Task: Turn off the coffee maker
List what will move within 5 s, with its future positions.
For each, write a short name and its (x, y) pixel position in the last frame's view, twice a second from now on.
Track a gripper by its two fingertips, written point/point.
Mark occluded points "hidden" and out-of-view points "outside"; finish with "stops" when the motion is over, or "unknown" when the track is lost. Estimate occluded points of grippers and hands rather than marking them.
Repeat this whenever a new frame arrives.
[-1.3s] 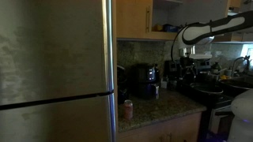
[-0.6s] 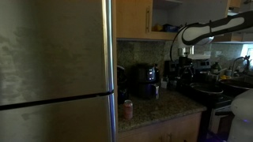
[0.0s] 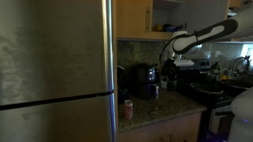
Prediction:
gripper: (172, 79)/(164, 80) (169, 79)/(161, 80) (166, 79)/(157, 80) (162, 79)/(154, 79) (160, 79)/(151, 79) (159, 80)/(150, 80) (155, 80)/(147, 79) (154, 80)/(146, 79) (153, 80)/(145, 79) (151, 80)/(143, 80) (150, 79)/(142, 79)

